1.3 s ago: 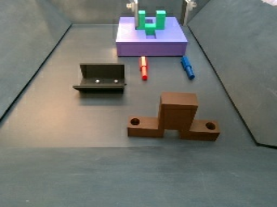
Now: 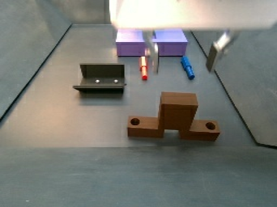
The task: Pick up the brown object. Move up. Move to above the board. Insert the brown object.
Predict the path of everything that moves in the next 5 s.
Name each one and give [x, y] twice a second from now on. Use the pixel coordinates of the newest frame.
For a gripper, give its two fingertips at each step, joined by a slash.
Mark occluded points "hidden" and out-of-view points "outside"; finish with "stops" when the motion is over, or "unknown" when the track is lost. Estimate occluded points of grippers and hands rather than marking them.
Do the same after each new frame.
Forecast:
brown T-shaped block with two holes: [175, 118] [175, 118] [176, 118] [176, 117] [176, 115] [176, 112] [177, 110] [178, 105] [181, 71] [184, 30] [186, 5]
gripper: [155, 68]/[206, 68] [158, 97]/[205, 97] [154, 103]/[201, 105] [154, 105]/[201, 107] [168, 108]/[188, 109] [166, 101]/[186, 102] [167, 100]/[187, 100] [169, 97]/[189, 97] [173, 68]/[196, 69] outside outside

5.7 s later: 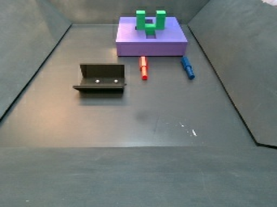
brown T-shaped block with two holes: hidden hidden hidden hidden [161, 1] [158, 2] [152, 5] [152, 9] [152, 13] [151, 19] [151, 21]
gripper: outside outside outside outside outside outside outside outside outside outside/[149, 2] [148, 3]/[149, 6]

